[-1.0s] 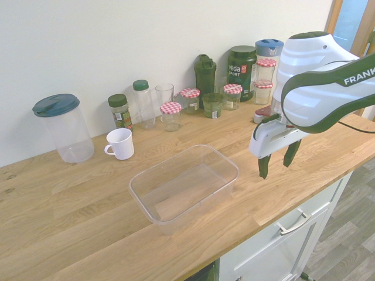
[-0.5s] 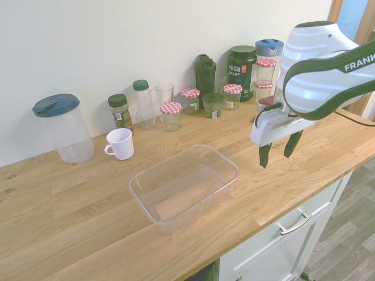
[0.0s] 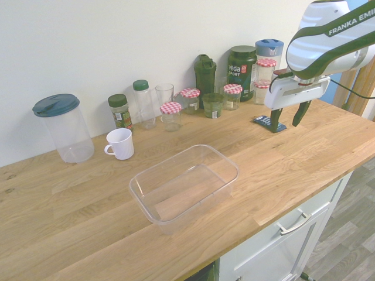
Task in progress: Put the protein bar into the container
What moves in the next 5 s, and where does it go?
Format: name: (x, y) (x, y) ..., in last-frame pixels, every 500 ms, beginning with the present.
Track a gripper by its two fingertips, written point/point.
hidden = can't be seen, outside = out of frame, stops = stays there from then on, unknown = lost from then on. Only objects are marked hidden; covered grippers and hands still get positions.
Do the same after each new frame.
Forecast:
blue protein bar: (270, 124) (270, 124) (270, 124) (270, 124) (270, 124) (270, 124) (270, 124) (270, 124) (266, 119) (263, 114) (236, 137)
robot gripper: (274, 132)/(295, 126) (273, 124)/(292, 118) (269, 123)/(285, 116) (268, 125)/(284, 118) (267, 127)/(282, 120) (264, 126)/(279, 120) (261, 128)/(275, 121) (263, 127)/(273, 122) (260, 122)/(269, 117) (256, 116)/(265, 110) (229, 140)/(238, 133)

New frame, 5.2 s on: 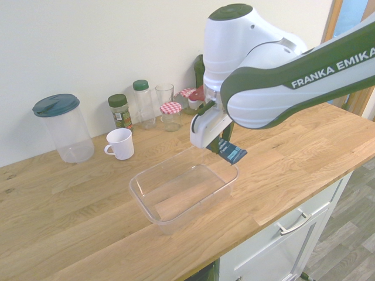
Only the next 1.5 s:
blue protein bar: (223, 149) (195, 160) (177, 165) (169, 163)
robot gripper: (216, 153)/(225, 145) (189, 165)/(199, 156) (171, 170)/(181, 161) (163, 168)/(174, 159)

